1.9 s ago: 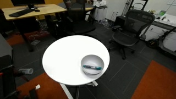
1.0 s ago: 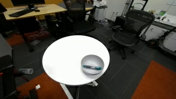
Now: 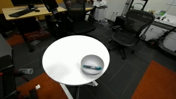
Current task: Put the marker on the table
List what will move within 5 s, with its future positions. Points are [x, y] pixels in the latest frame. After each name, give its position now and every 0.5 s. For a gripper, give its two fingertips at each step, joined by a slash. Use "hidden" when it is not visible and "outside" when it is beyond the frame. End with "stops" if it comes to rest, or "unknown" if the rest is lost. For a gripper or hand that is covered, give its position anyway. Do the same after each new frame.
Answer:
gripper: [59, 18]/[52, 11] [75, 30]/[70, 22] [87, 39]/[83, 30] [93, 49]/[89, 40] [95, 57]/[93, 47] [97, 62]/[95, 52] [98, 68]/[96, 58] [97, 70]/[96, 60] [96, 70]/[94, 61] [95, 71]/[93, 62] [94, 70]/[93, 65]

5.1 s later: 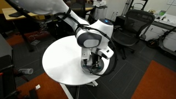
teal marker: [92, 67] [93, 65] [95, 58] [90, 52] [80, 50] [71, 47] [69, 50] [69, 54] [69, 58] [71, 59] [71, 59]
gripper: [94, 69]/[93, 65] [94, 68]/[94, 66] [97, 60]/[97, 58] [95, 48]/[95, 46] [84, 39]/[83, 38] [73, 46]/[72, 44] [69, 50]/[68, 49] [69, 54]/[68, 53] [72, 59]/[71, 57] [74, 60]/[73, 59] [75, 61]/[72, 56]

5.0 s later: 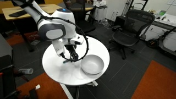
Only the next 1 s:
teal marker: [71, 59] [69, 56] [69, 57]
gripper: [75, 61]/[72, 56] [79, 51]/[74, 45] [78, 35]/[71, 29]

